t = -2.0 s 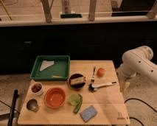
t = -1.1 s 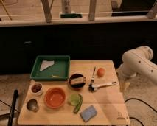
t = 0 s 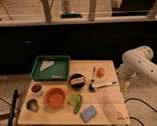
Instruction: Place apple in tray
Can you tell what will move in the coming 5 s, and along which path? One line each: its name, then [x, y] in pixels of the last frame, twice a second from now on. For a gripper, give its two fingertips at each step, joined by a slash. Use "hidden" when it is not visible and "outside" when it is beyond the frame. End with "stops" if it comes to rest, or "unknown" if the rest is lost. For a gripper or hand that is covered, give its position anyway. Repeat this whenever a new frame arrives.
robot's right gripper: [123, 91]/[118, 73] [123, 91]/[118, 73] [123, 91]/[118, 73] [122, 91]/[117, 73] [119, 90]/[114, 73] [118, 88]/[113, 72] [116, 86]/[112, 71] [114, 84]/[110, 69] [114, 83]/[109, 68] [112, 81]/[108, 67] [112, 80]/[107, 66]

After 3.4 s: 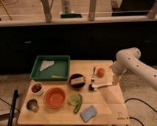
robot's right gripper: [115, 84]/[110, 69] [114, 83]/[109, 68] [113, 81]/[108, 67] [112, 81]/[107, 67] [111, 80]/[106, 66] [111, 79]/[105, 66] [110, 78]/[104, 65] [109, 78]/[103, 65] [109, 77]/[102, 65] [109, 77]/[101, 65] [108, 77]/[101, 66]

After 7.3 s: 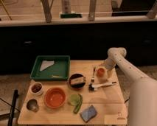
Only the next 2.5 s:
red apple: [101, 72] [101, 72] [101, 72] [101, 71] [102, 70] [102, 69]
robot's right gripper: [109, 78]/[100, 67] [108, 78]/[99, 67] [107, 78]/[98, 68] [104, 75]/[100, 71] [102, 73]/[102, 72] [103, 70]/[102, 69]

